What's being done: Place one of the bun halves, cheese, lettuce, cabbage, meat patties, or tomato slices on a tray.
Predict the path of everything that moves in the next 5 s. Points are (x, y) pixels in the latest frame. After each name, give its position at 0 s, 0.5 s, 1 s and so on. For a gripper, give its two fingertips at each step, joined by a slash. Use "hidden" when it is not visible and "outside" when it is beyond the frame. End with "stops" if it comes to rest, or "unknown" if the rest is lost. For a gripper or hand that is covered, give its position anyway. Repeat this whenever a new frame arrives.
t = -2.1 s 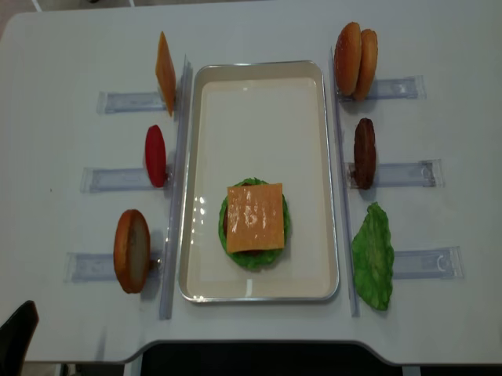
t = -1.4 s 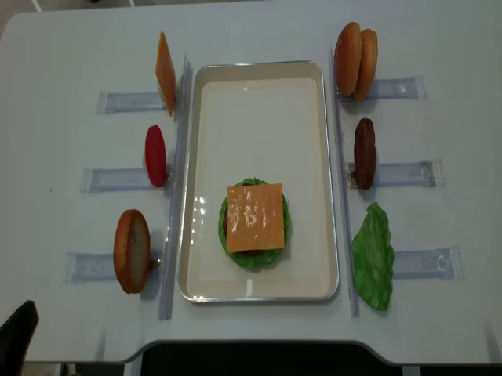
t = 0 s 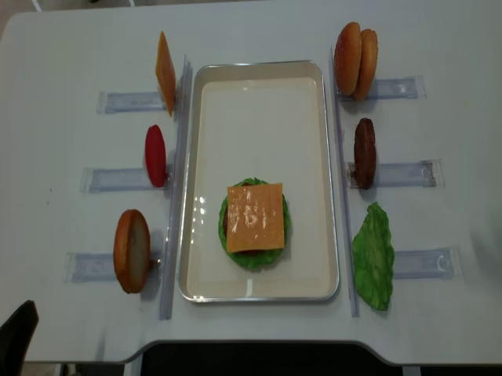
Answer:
right gripper: outside (497, 16)/(493, 53) outside outside outside outside outside outside (338, 17)/(374, 15) (334, 31)/(370, 28) (331, 37)/(366, 34)

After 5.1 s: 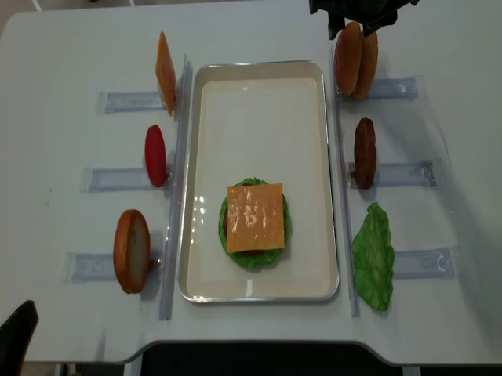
sesame top bun half: (348, 59) (348, 59) (348, 59) (347, 59) (344, 60) (343, 63) (344, 49) (342, 40) (334, 43) (311, 103) (270, 158)
right gripper: (331, 38)/(366, 35) (331, 42)/(365, 38) (330, 47)/(364, 44) (332, 52)/(361, 49) (336, 53)/(356, 50) (336, 56)/(355, 52) (338, 39)/(357, 36) (335, 27)/(358, 25) (328, 26)/(352, 28) (306, 89)/(329, 92) (266, 145)/(288, 149)

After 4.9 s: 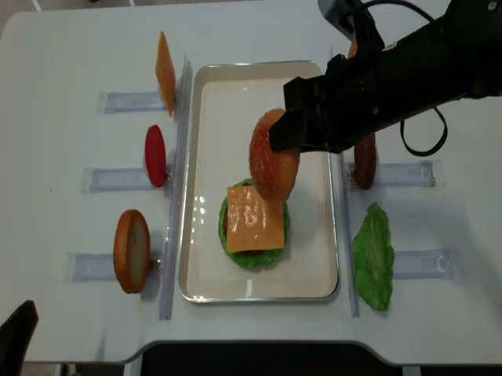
sesame top bun half: (275, 155) (244, 172) (239, 177) (240, 187) (241, 197) (242, 200) (240, 202) (240, 202) (244, 202) (251, 203) (255, 206)
right gripper: (271, 142)/(293, 146) (240, 159)/(262, 164) (235, 166)/(257, 171) (236, 175)/(258, 179) (238, 183)/(259, 187) (238, 187)/(260, 191) (237, 189)/(258, 193) (236, 189)/(260, 194) (235, 188)/(264, 194) (236, 189)/(268, 196) (240, 192)/(274, 196)

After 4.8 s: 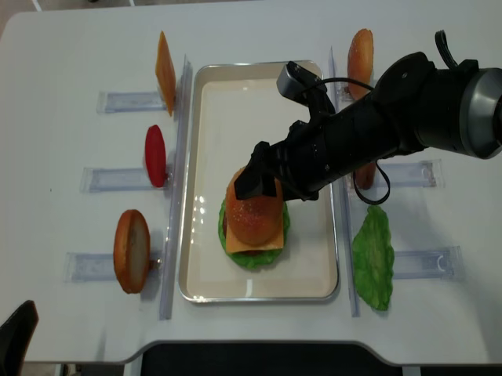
right gripper: (237, 192)/(270, 197) (247, 192)/(283, 194) (249, 193)/(286, 193) (259, 176)/(299, 172) (286, 116)/(336, 108) (346, 85)/(403, 74) (442, 48)/(495, 33) (473, 43)/(500, 46) (493, 61)/(495, 96) outside outside

